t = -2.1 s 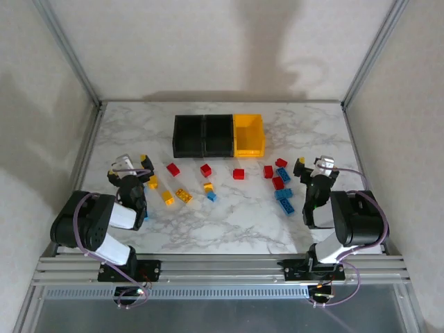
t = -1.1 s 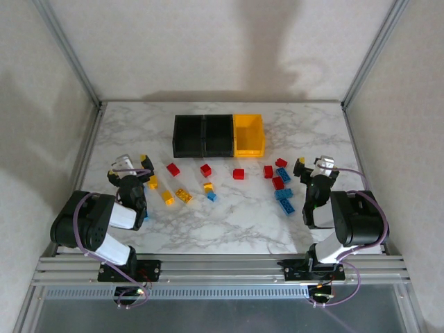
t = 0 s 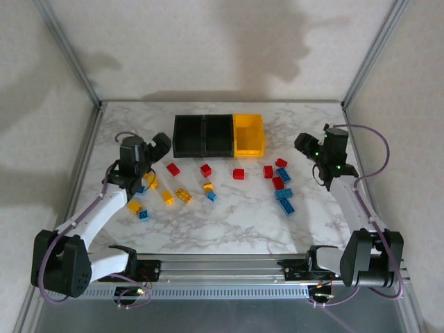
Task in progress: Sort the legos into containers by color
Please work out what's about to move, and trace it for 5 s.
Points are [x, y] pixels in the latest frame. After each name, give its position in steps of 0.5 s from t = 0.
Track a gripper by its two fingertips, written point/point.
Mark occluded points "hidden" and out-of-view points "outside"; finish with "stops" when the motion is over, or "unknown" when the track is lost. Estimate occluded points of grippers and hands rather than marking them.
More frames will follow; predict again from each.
red lego brick: [268, 171] [268, 171] [268, 171] [267, 171] [262, 162] [252, 132] [248, 138] stops
robot's left gripper: [148, 151]/[164, 138] [185, 175]/[201, 167] [190, 177]/[207, 169] [190, 176]/[207, 168] [188, 176]/[203, 167] [181, 173]/[196, 164] [176, 176]/[190, 166] [171, 179]/[185, 170] [163, 190]/[176, 182] [160, 192]/[171, 185] [158, 197]/[171, 190]
robot's right gripper: [300, 139]/[313, 147] [271, 162]/[282, 166] [264, 168]/[275, 170] [264, 168]/[271, 169] [260, 159]/[266, 160] [247, 125]/[253, 126] [242, 130]/[252, 131] [248, 129]/[259, 131] [239, 167]/[250, 167] [236, 168]/[247, 168] [236, 168]/[247, 167]

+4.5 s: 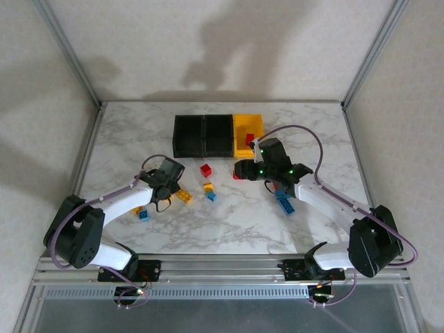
small yellow lego brick: [167, 198] [169, 200] [170, 202] hidden hidden hidden hidden hidden hidden [220, 142] [220, 142]
robot's left gripper: [160, 192]/[171, 185] [158, 197]/[171, 190] [161, 200]/[177, 194] [167, 203]/[175, 200] [174, 179]/[182, 177] [206, 142]/[213, 139] [217, 136]/[223, 135] [215, 138]/[225, 135] [208, 138]/[223, 134] [179, 172]/[195, 166] [171, 183]/[186, 176]
robot's right gripper: [236, 168]/[247, 168] [236, 168]/[247, 167] [236, 168]/[246, 168] [237, 169]/[247, 169] [239, 169]/[249, 169] [245, 172]/[256, 173] [248, 173]/[259, 174] [249, 174]/[261, 175] [247, 170]/[261, 172] [237, 171]/[251, 173] [232, 172]/[246, 174]

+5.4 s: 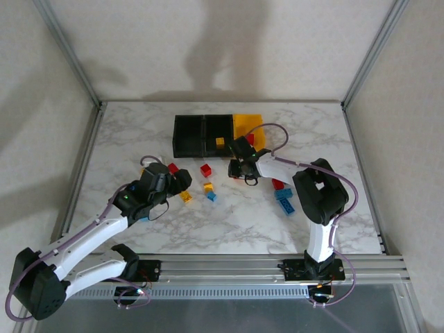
red lego brick: [239, 174] hidden hidden [241, 139] stops
robot's left gripper: [171, 183]/[187, 175] [174, 180]/[189, 172] [178, 178]/[193, 170] [181, 180]/[196, 172] [180, 179]/[195, 171] [192, 186]/[208, 180] [205, 197]/[223, 194] [209, 196]/[222, 194] [209, 190]/[214, 190] [190, 164]/[195, 162] [187, 133]/[192, 131]
robot's right gripper: [234, 173]/[242, 174] [237, 155]/[246, 155] [246, 127]/[254, 129] [241, 131]/[251, 133] [241, 131]/[252, 134] [251, 145]/[265, 147] [265, 165]/[279, 168] [266, 169]/[280, 173] [265, 169]/[279, 173] [238, 175]/[250, 174] [232, 177]/[243, 176]

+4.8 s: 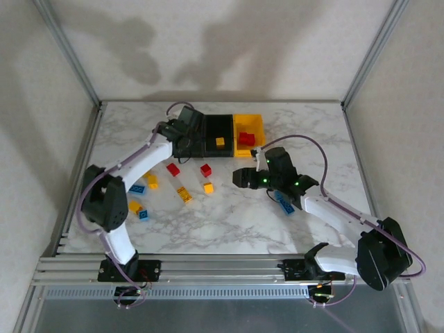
red lego brick: [206, 170] [206, 170] [206, 170] [206, 170] [206, 170] [206, 170] [206, 170] [207, 170] hidden [245, 142] [243, 144]
robot's left gripper: [186, 139]/[191, 137] [188, 137]/[194, 135] [186, 137]/[195, 134] [178, 136]/[191, 130] [164, 171]/[176, 164] [160, 183]/[171, 175] [159, 185]/[171, 176] [160, 185]/[171, 176] [164, 184]/[175, 176] [168, 185]/[180, 177] [168, 185]/[180, 177]
robot's right gripper: [233, 177]/[244, 176] [234, 176]/[245, 175] [236, 175]/[248, 175] [242, 169]/[255, 169] [219, 171]/[233, 170] [203, 167]/[216, 165] [201, 168]/[213, 165] [202, 168]/[208, 167] [212, 157]/[219, 156] [246, 137]/[252, 137] [242, 136]/[253, 137]

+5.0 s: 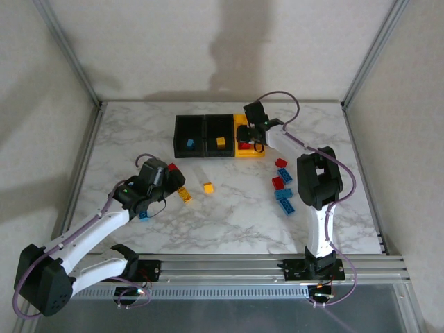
long yellow lego brick: [184, 194] [184, 194] [184, 194] hidden hidden hidden hidden [213, 136] stops
robot's left gripper: [168, 185]/[180, 177] [168, 191]/[183, 181] [176, 192]/[190, 184] [177, 196]/[190, 190] [181, 195]/[187, 192] [198, 160]/[205, 156] [214, 136]/[221, 133] [212, 130]/[220, 127] [210, 132]/[221, 129] [211, 134]/[225, 130] [203, 165]/[217, 162]
robot's right gripper: [242, 136]/[253, 137] [244, 139]/[256, 140] [237, 179]/[249, 176] [235, 189]/[245, 185] [235, 191]/[246, 187] [241, 191]/[251, 189] [242, 188]/[253, 187] [243, 189]/[254, 188] [244, 189]/[255, 188] [265, 173]/[279, 177] [276, 177]/[290, 182]

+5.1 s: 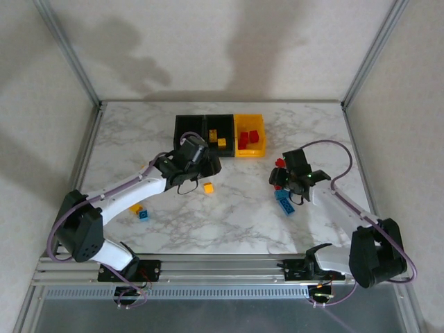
red lego brick: [277, 183] [277, 183] [277, 183] [273, 180] hidden hidden hidden [254, 145] stops
robot's left gripper: [204, 168]/[217, 165] [204, 172]/[217, 169] [203, 173]/[216, 169] [201, 175]/[215, 171] [197, 175]/[209, 171] [190, 175]/[203, 170] [188, 175]/[201, 170] [191, 175]/[204, 170] [210, 178]/[223, 174] [216, 182]/[229, 179] [216, 182]/[229, 179]
robot's right gripper: [275, 178]/[289, 183] [272, 181]/[285, 184] [272, 181]/[282, 184] [271, 178]/[277, 180] [260, 157]/[266, 158] [249, 137]/[255, 138] [248, 136]/[258, 137] [255, 137]/[266, 138] [276, 160]/[290, 163] [279, 168]/[294, 173] [275, 170]/[289, 174]

